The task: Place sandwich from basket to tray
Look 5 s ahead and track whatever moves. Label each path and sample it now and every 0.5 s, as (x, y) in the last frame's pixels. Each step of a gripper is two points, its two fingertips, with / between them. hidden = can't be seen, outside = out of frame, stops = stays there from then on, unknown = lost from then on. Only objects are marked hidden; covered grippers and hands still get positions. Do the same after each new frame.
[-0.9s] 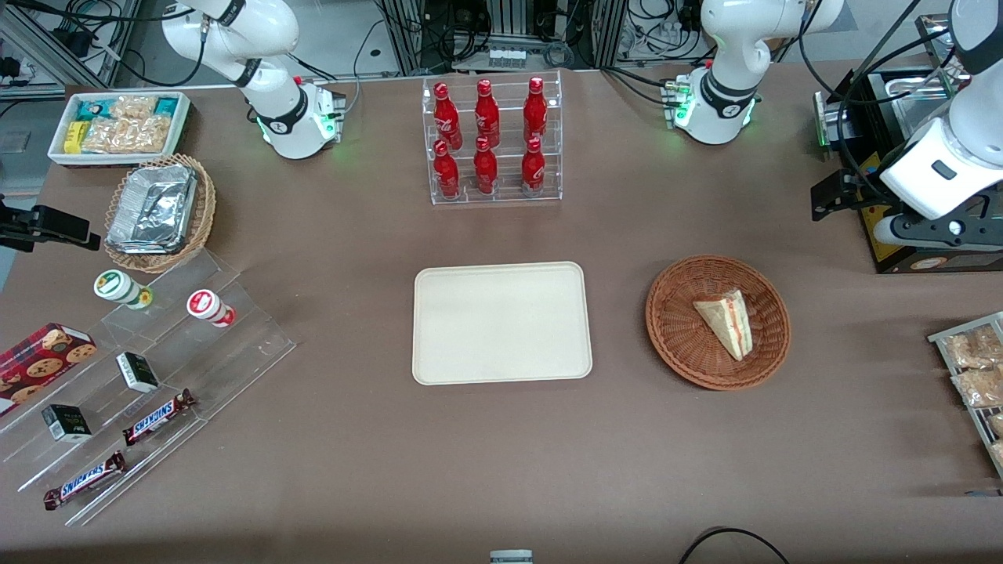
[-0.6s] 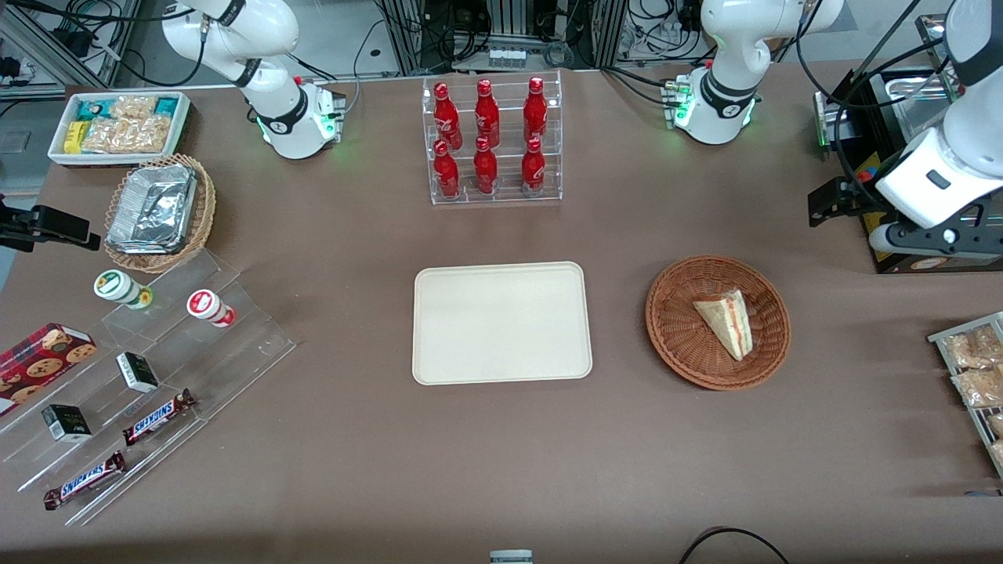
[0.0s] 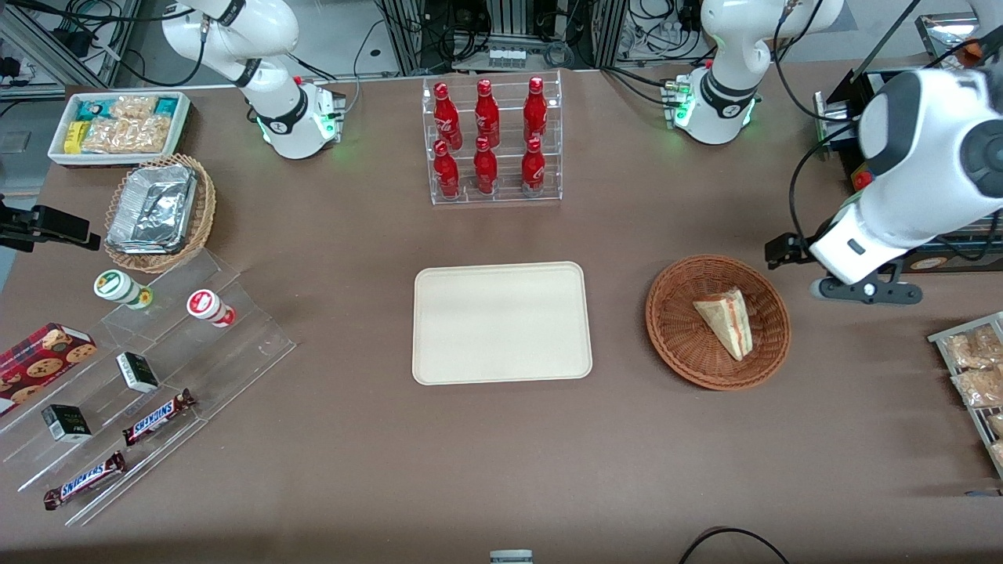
triangular sandwich: (726, 323) (726, 323) (726, 323) (726, 323) (726, 323) (726, 323) (726, 323) (738, 327) (667, 335) (587, 339) (520, 325)
gripper: (773, 265)/(827, 268) (746, 284)/(795, 286) (738, 293)/(782, 283) (732, 314)/(763, 288) (719, 319)/(746, 290) (716, 321)/(743, 293) (720, 317)/(732, 304) (738, 312)/(745, 306) (665, 327)/(672, 323) (577, 324)/(585, 321) (510, 309)/(518, 306)

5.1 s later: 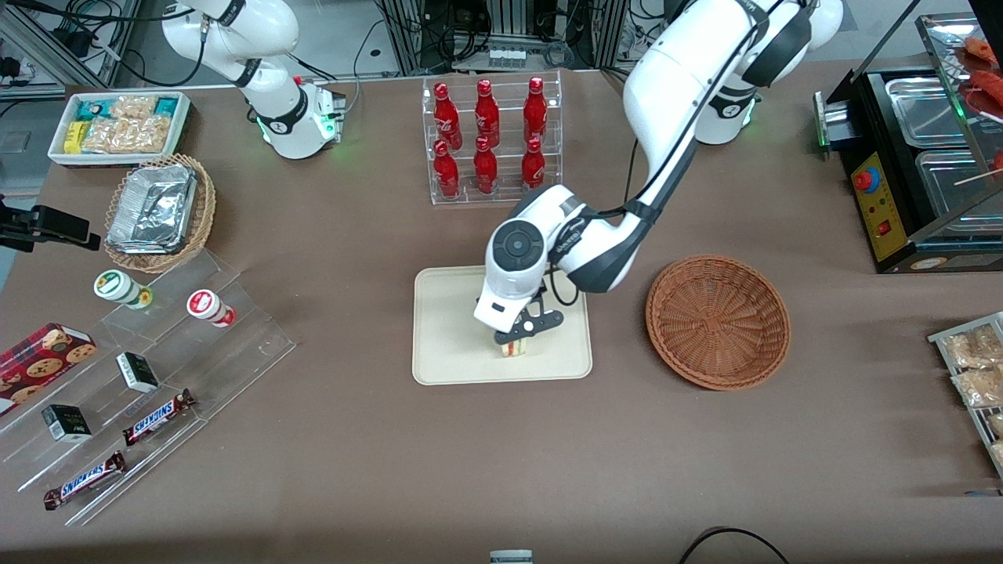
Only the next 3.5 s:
gripper: (507, 308)/(514, 305) (505, 311)/(513, 307) (504, 315)/(512, 311) (490, 319)/(525, 302) (498, 312)/(542, 291) (575, 325)/(627, 313) (694, 325)/(746, 307) (760, 289)/(817, 281)

